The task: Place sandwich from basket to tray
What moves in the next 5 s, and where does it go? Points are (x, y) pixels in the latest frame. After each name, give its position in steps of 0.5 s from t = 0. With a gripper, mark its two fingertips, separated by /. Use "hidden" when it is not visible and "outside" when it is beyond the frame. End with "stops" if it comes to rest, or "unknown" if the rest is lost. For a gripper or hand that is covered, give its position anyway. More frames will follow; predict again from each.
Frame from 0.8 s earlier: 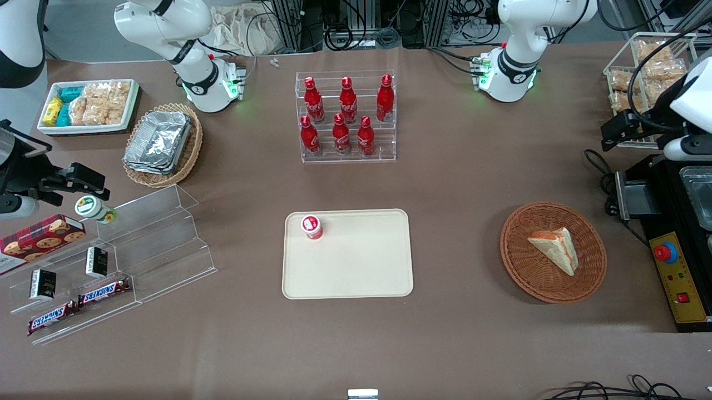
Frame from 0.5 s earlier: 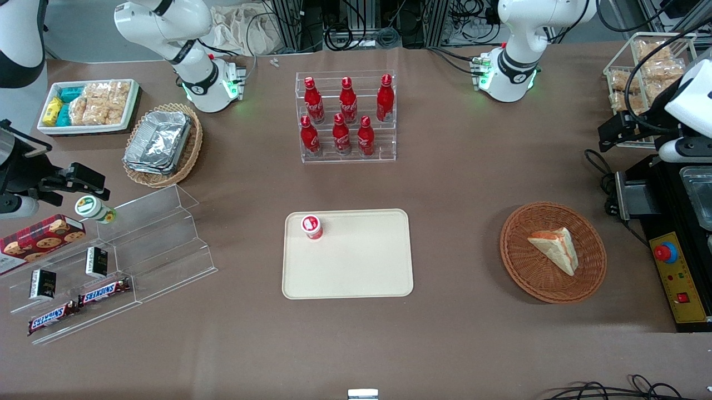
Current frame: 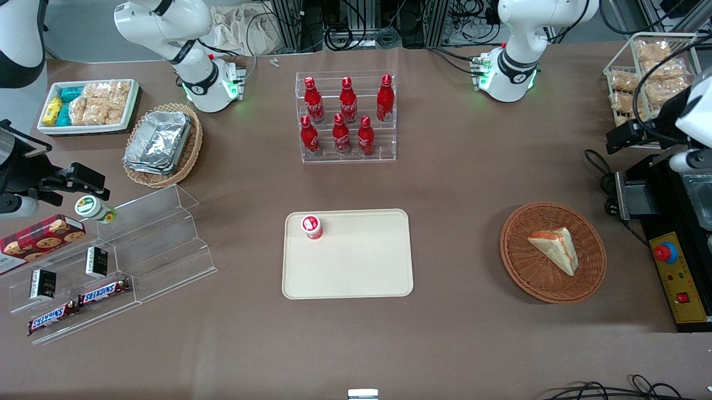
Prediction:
triangular sandwich: (556, 248) (556, 248) (556, 248) (556, 248) (556, 248) (571, 229) (572, 213) (487, 219) (413, 226) (405, 236) (397, 245)
right gripper: (607, 136)/(610, 152) (604, 187)/(609, 206) (580, 214)/(583, 230) (559, 238)/(560, 251) (557, 243)/(555, 257) (574, 225)/(574, 239) (574, 210)/(578, 224) (483, 220)/(494, 227) (404, 229)/(422, 230) (397, 238)/(414, 239) (390, 246)/(407, 248)

